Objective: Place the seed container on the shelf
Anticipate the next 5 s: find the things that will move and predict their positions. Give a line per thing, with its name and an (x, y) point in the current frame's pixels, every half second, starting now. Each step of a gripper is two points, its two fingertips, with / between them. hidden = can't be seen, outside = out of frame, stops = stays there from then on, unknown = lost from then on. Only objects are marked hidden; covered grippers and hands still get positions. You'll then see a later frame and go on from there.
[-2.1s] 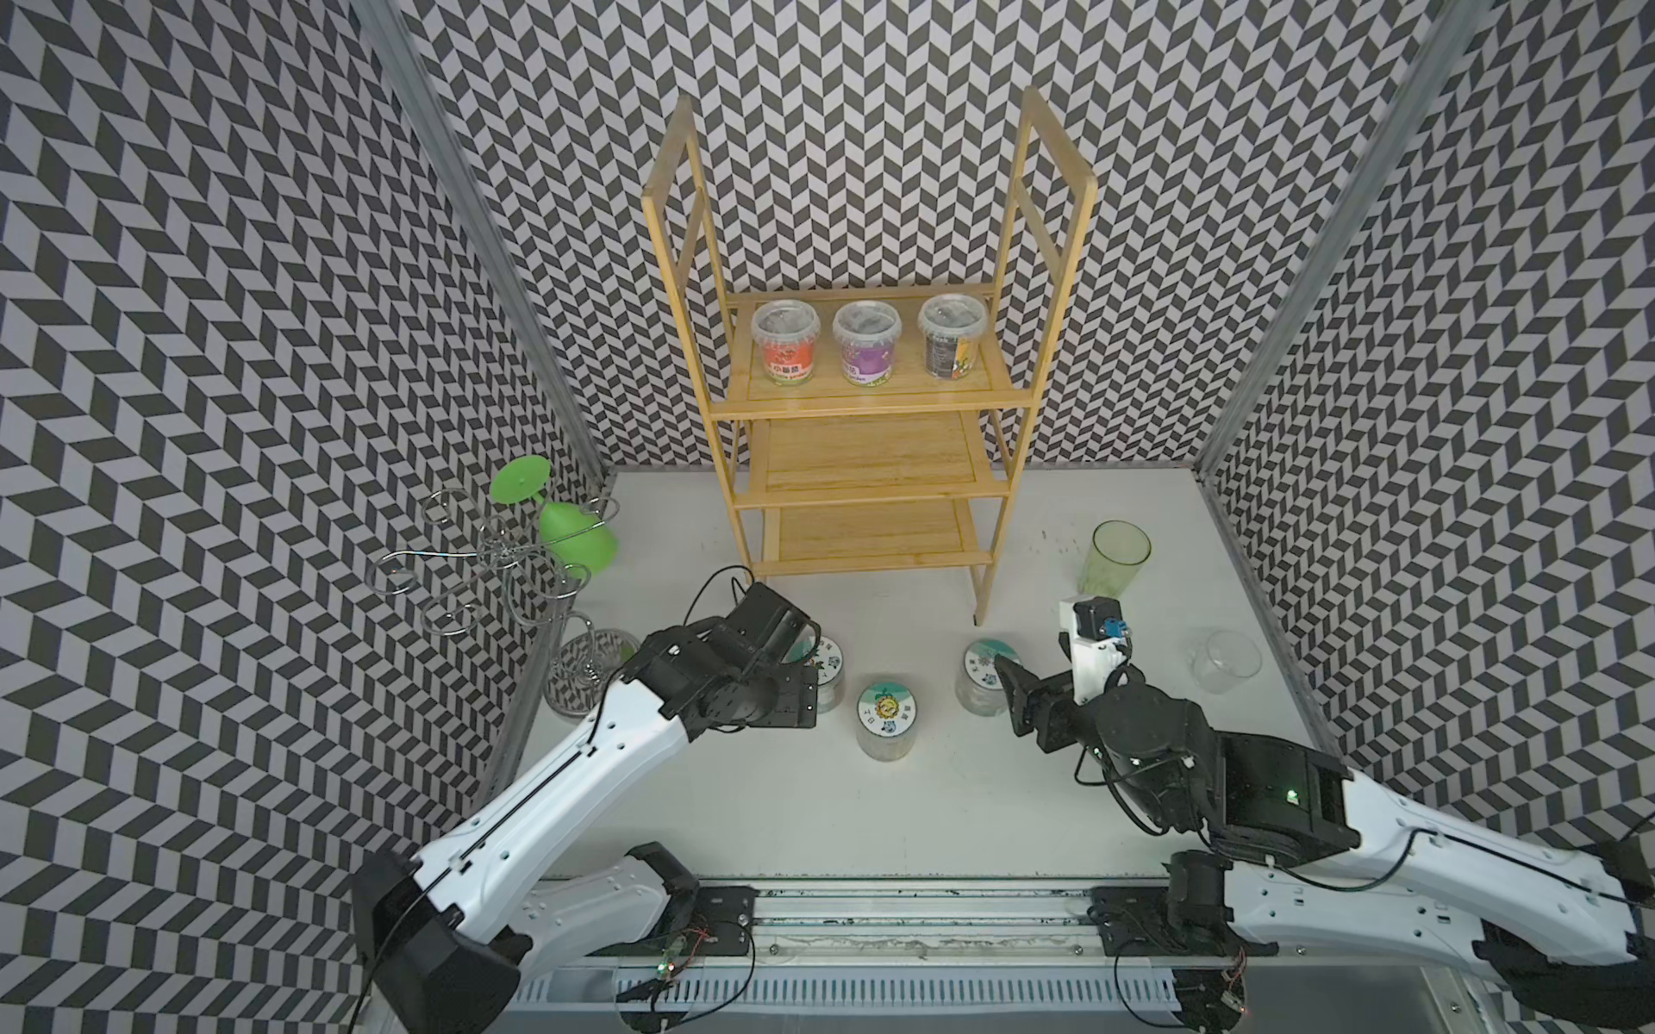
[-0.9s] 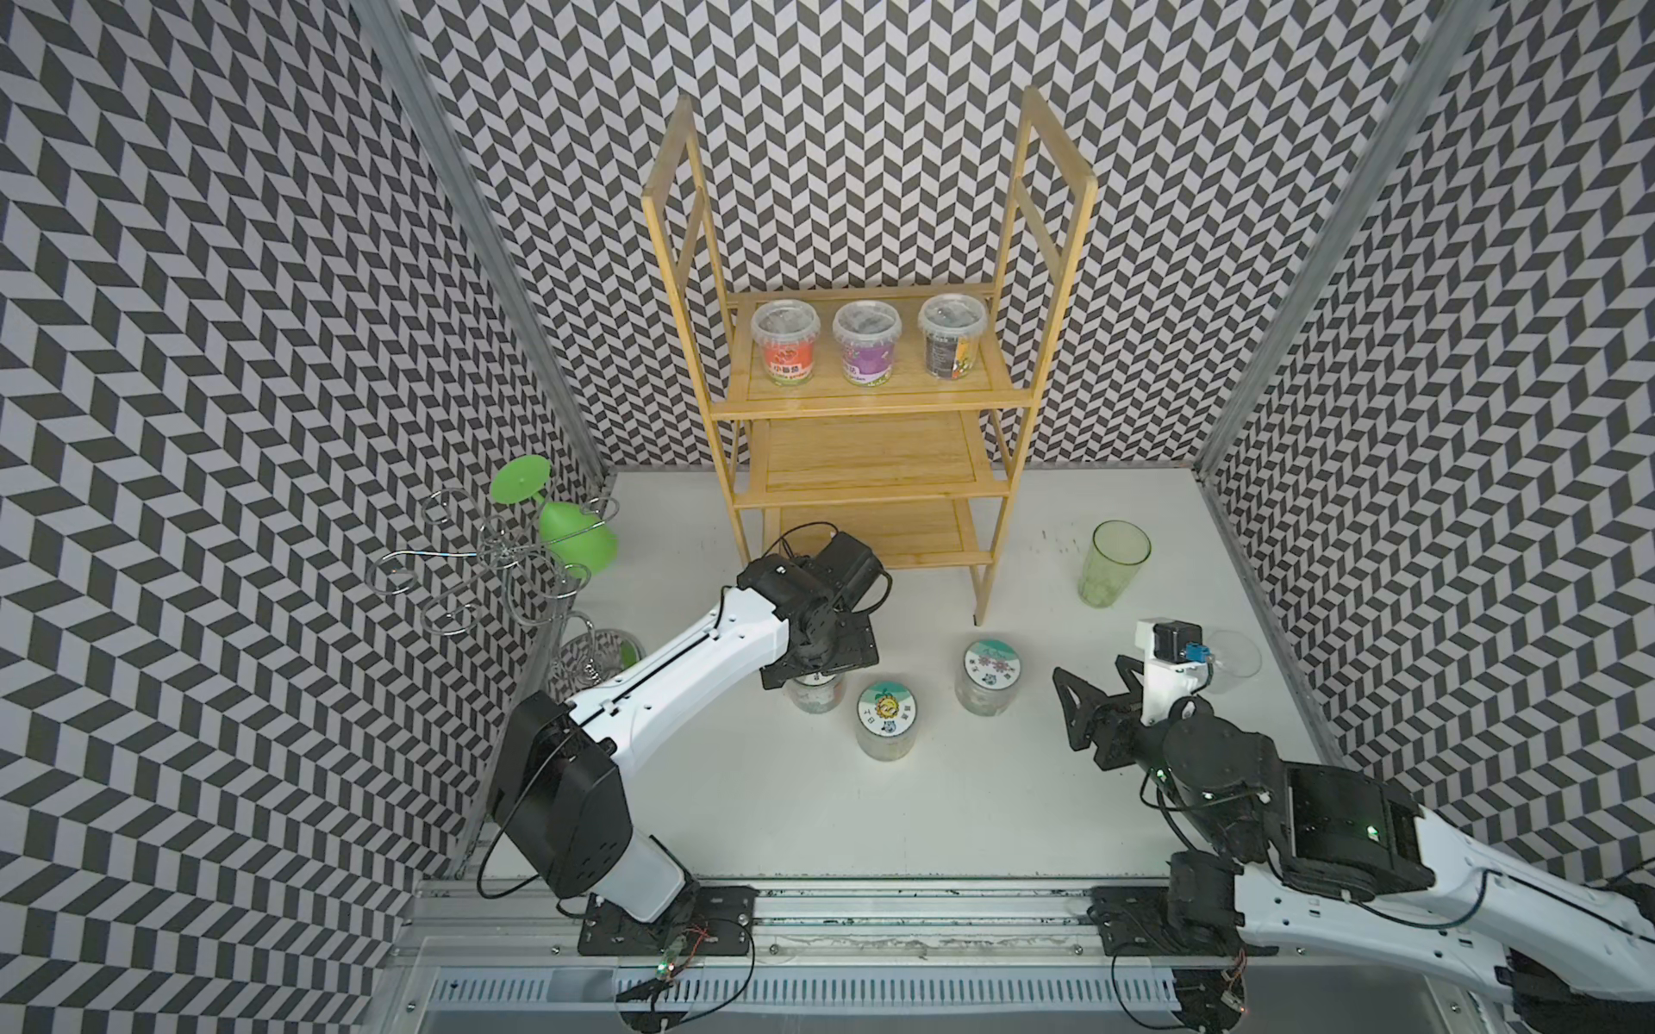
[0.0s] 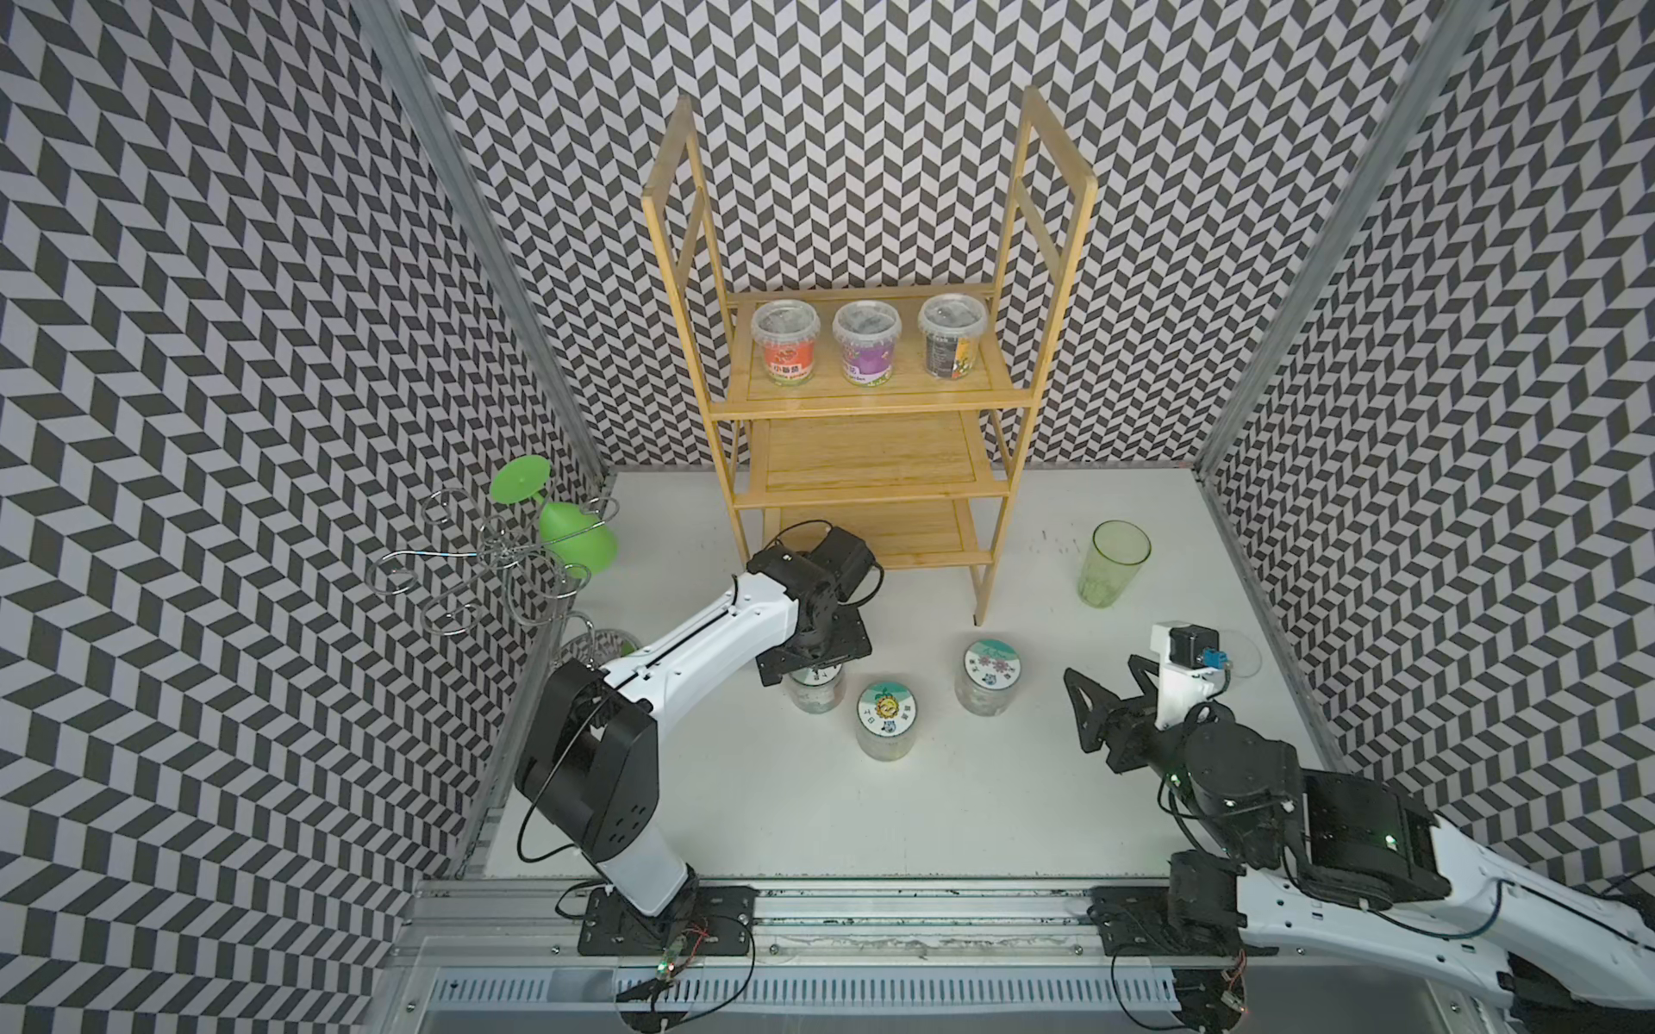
red-label seed jar: (815, 677) (815, 677) (815, 677) (813, 679) (809, 677) (800, 677) (817, 677) (843, 669) stops
robot's left gripper: (781, 672)/(847, 651) (783, 674)/(849, 654) (785, 686)/(849, 668) (789, 683)/(846, 669) (781, 684)/(839, 674) (766, 673)/(831, 667) (786, 671)/(852, 664) (804, 674)/(867, 676) stops
robot's right gripper: (1064, 674)/(1126, 662) (1064, 674)/(1127, 661) (1063, 675)/(1126, 660) (1062, 677)/(1125, 662) (1059, 675)/(1122, 658) (1004, 699)/(1064, 660) (948, 765)/(993, 700) (887, 783)/(936, 705) (858, 738)/(912, 667) (834, 731)/(887, 660) (823, 719)/(876, 649)

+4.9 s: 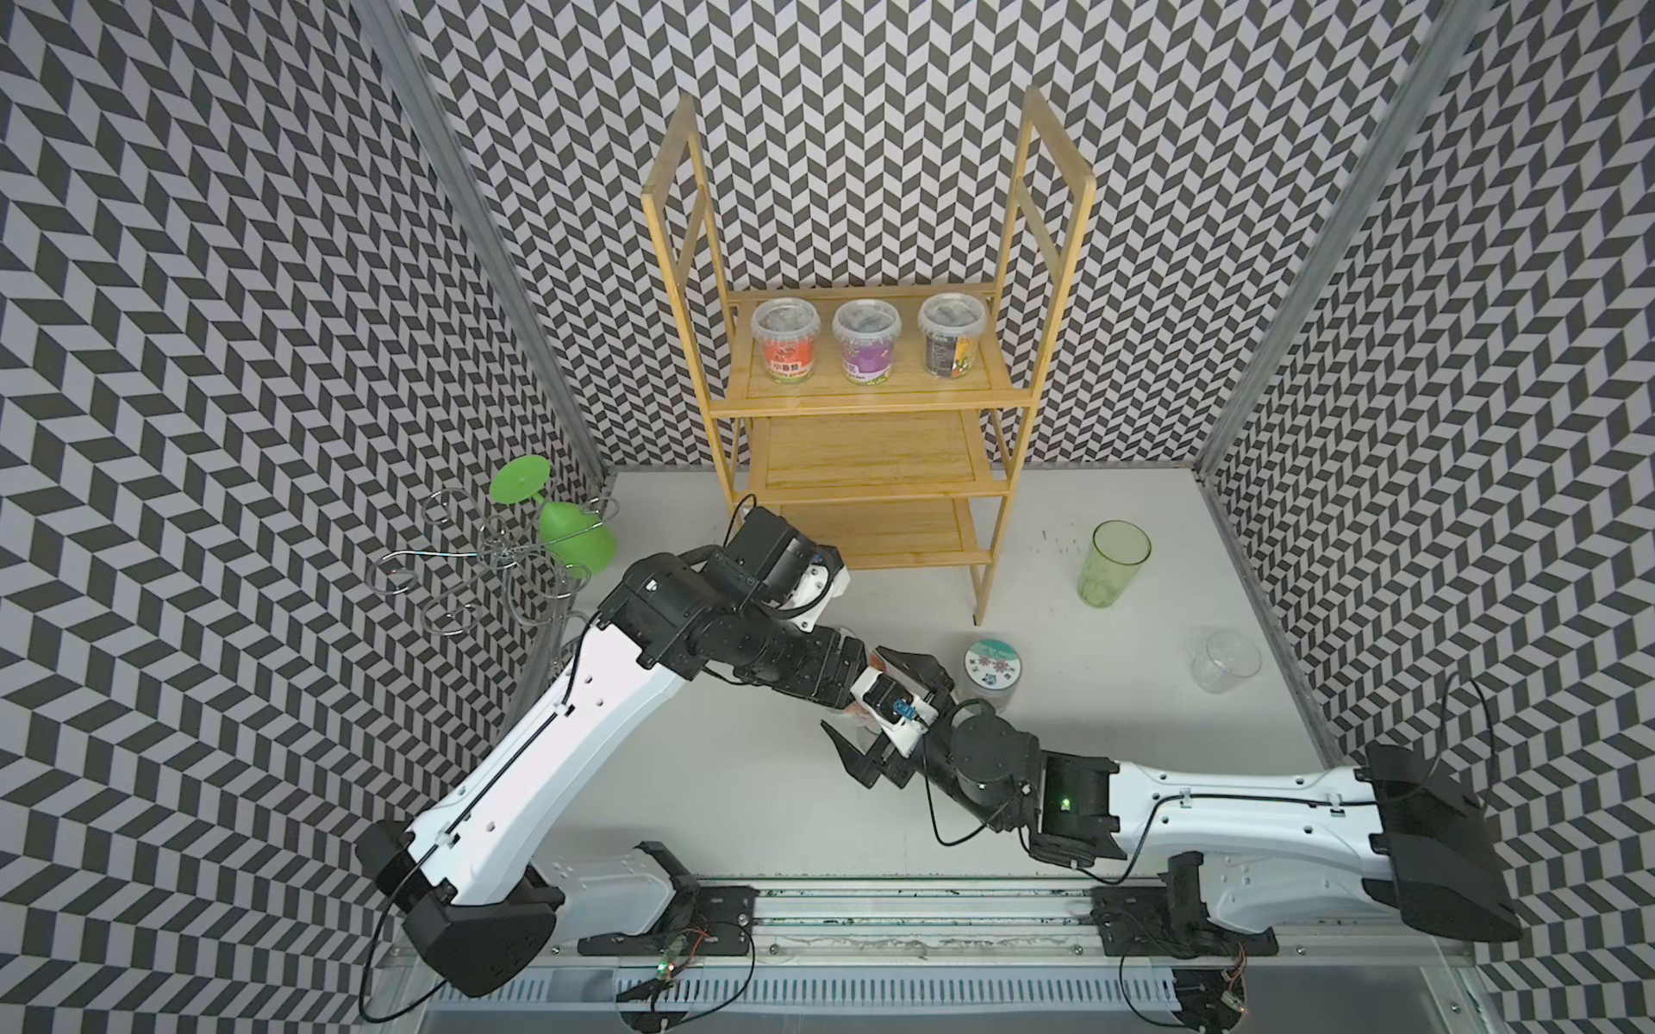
red-label seed jar: (851, 677) (846, 677) (857, 686) (866, 695) (870, 697) (872, 693) (873, 687) (879, 685) (892, 649) (882, 574) (835, 533)
robot's left gripper: (810, 675)/(871, 691) (807, 672)/(868, 689) (824, 679)/(883, 702) (832, 688)/(889, 714) (827, 684)/(886, 710) (818, 675)/(886, 706) (814, 667)/(881, 704) (786, 643)/(856, 681) (671, 566)/(762, 569) (623, 573)/(712, 554) (581, 585)/(666, 555)
robot's right gripper: (825, 721)/(878, 652) (822, 720)/(873, 649) (836, 719)/(884, 646) (838, 730)/(879, 652) (837, 720)/(871, 657) (835, 716)/(868, 652) (840, 708)/(876, 647) (852, 713)/(888, 654) (861, 674)/(905, 620) (842, 599)/(898, 556) (796, 550)/(856, 512)

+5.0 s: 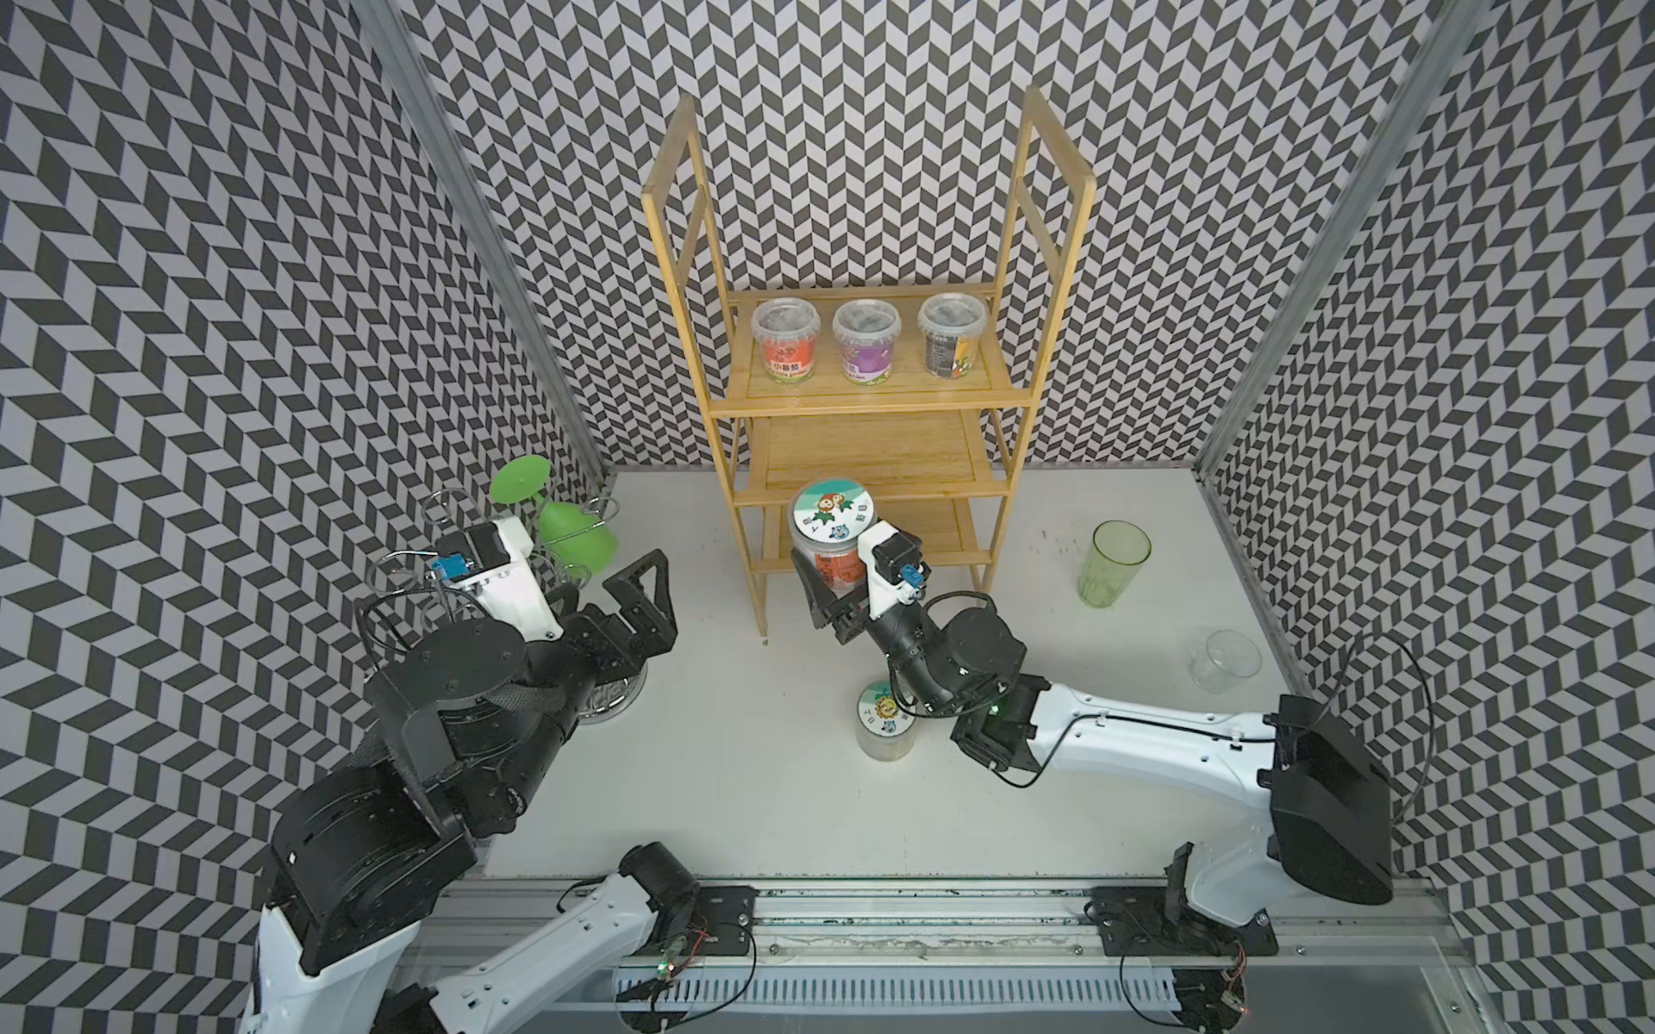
red-label seed jar: (835, 533) (812, 503) (802, 486) (797, 473) (802, 460) (799, 458) (797, 452) (797, 452) (802, 458) stops
robot's left gripper: (581, 585)/(666, 555) (571, 588)/(655, 556) (569, 594)/(651, 562) (552, 600)/(631, 565) (551, 601)/(630, 566) (547, 604)/(625, 568) stops
robot's right gripper: (796, 550)/(856, 512) (772, 520)/(834, 487) (764, 498)/(827, 467) (761, 483)/(824, 455) (767, 468)/(830, 443) (765, 463)/(827, 441) (764, 460)/(825, 440) (766, 460)/(829, 440) (764, 462)/(834, 440) (773, 466)/(846, 444) (777, 465)/(852, 441)

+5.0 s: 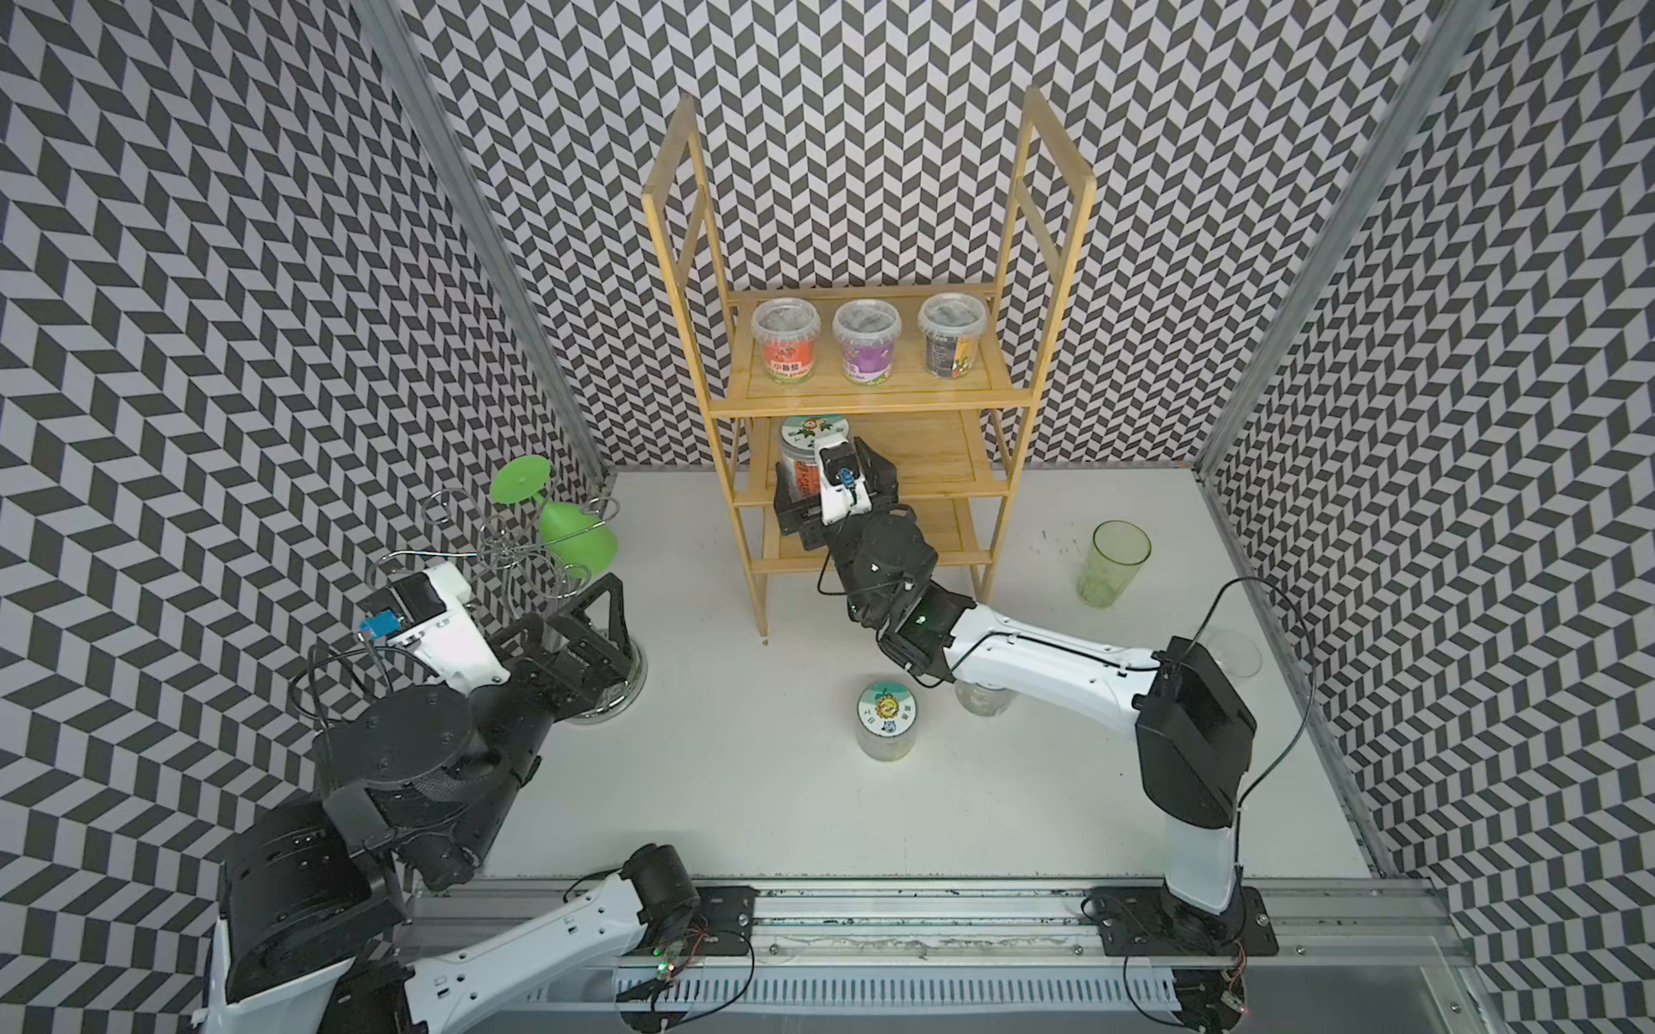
robot's right gripper: (777, 465)/(852, 441) (786, 476)/(862, 449) (788, 485)/(857, 460) (795, 477)/(847, 458) (783, 462)/(835, 446) (780, 459)/(834, 442) (785, 465)/(846, 446) (784, 465)/(847, 446) (777, 459)/(843, 440) (779, 475)/(853, 451) (795, 517)/(868, 484)

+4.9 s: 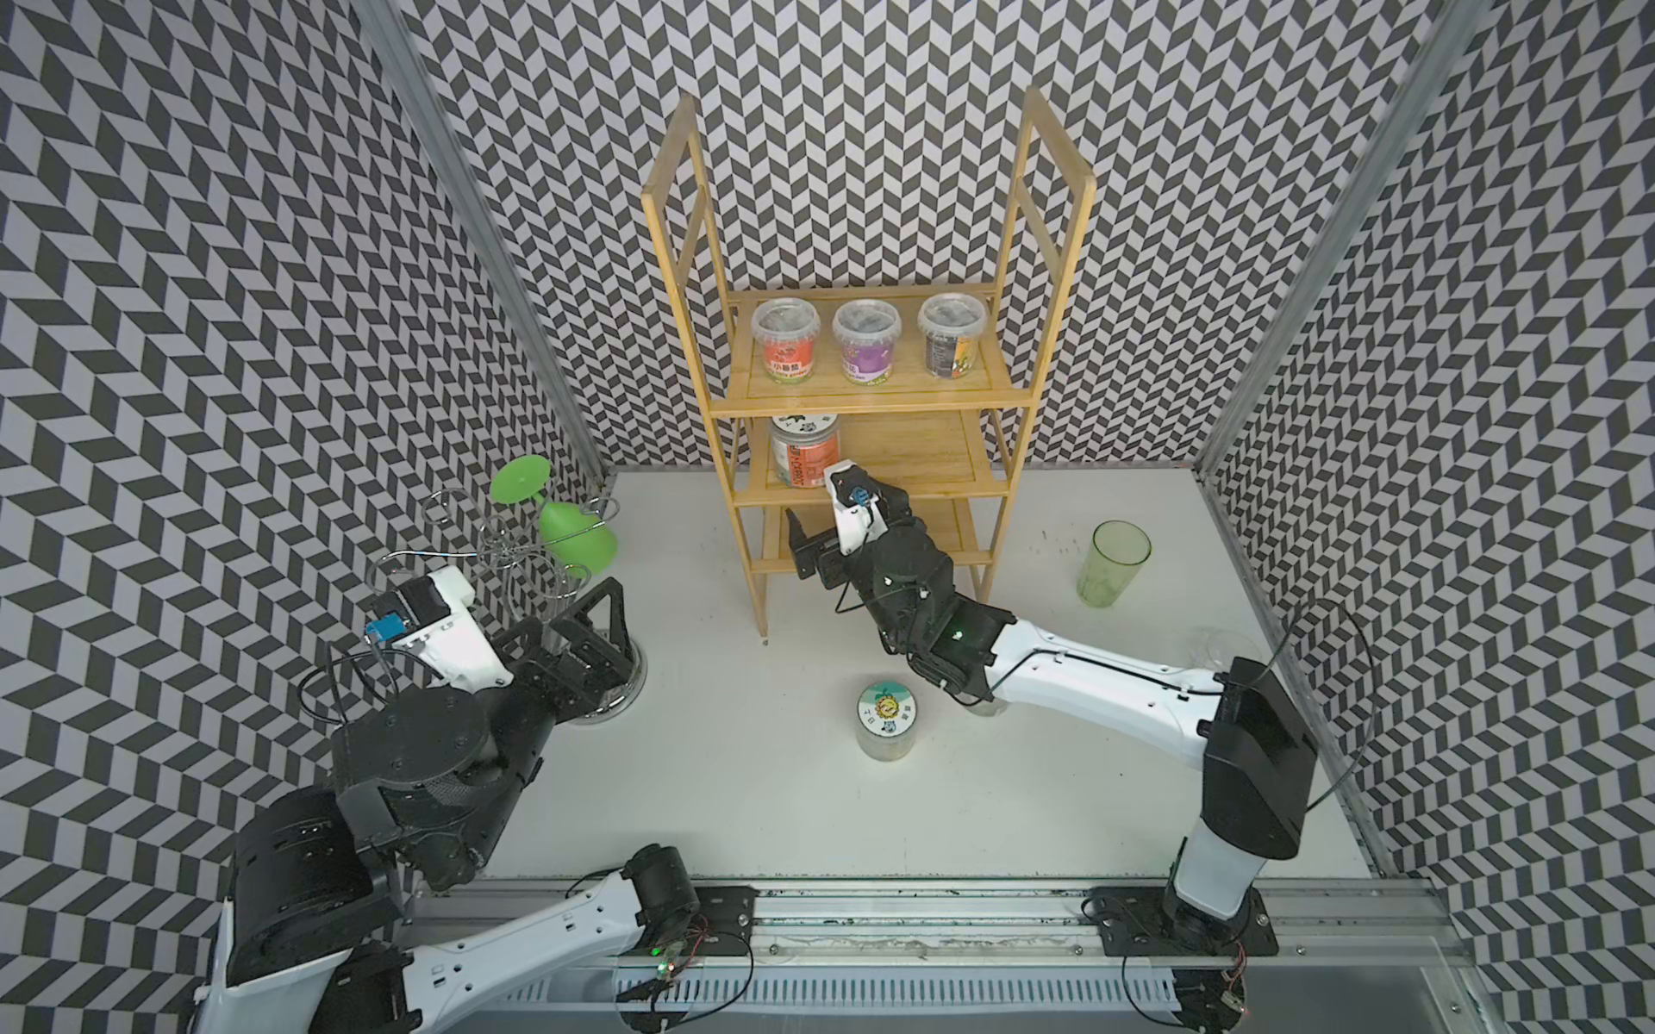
robot's left gripper: (543, 618)/(621, 583) (578, 605)/(668, 582) (711, 634)/(794, 643) (817, 680)/(889, 709) (860, 709)/(927, 747) (862, 700)/(927, 740) (857, 698)/(919, 736) stops
robot's right gripper: (788, 511)/(861, 480) (853, 559)/(931, 518) (959, 623)/(1037, 593) (1019, 627)/(1100, 616) (1062, 628)/(1146, 623) (1085, 634)/(1168, 629) (1096, 636)/(1180, 631) (1096, 637)/(1179, 632) (1095, 637)/(1178, 632) (1095, 637)/(1177, 632) (1078, 642)/(1159, 627)

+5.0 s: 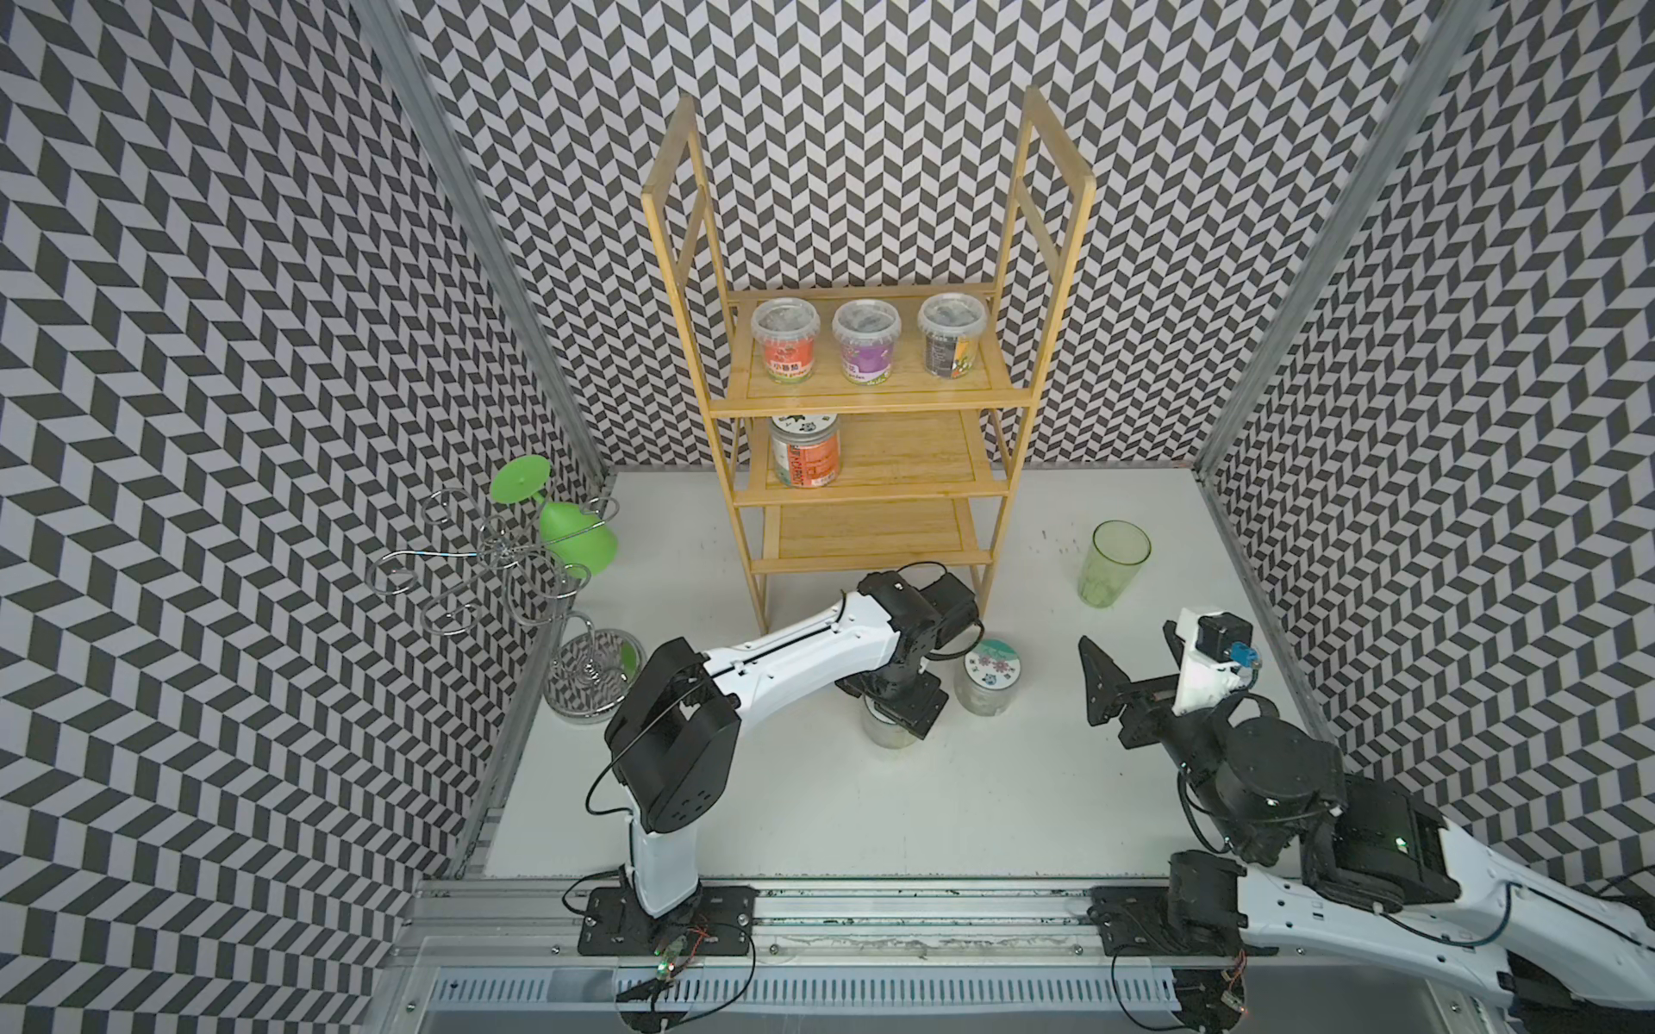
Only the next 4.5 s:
robot's left gripper: (864, 695)/(917, 728) (845, 677)/(906, 706) (826, 676)/(889, 704) (824, 681)/(884, 713) (825, 682)/(885, 715) (827, 683)/(886, 716) (828, 684)/(887, 718) (828, 682)/(886, 716) (836, 679)/(893, 715) (843, 676)/(900, 712)
robot's right gripper: (1078, 642)/(1159, 627) (1004, 686)/(1073, 634) (939, 770)/(985, 691) (902, 768)/(941, 686) (880, 756)/(916, 676) (857, 741)/(892, 664) (849, 729)/(885, 654) (844, 724)/(879, 649) stops

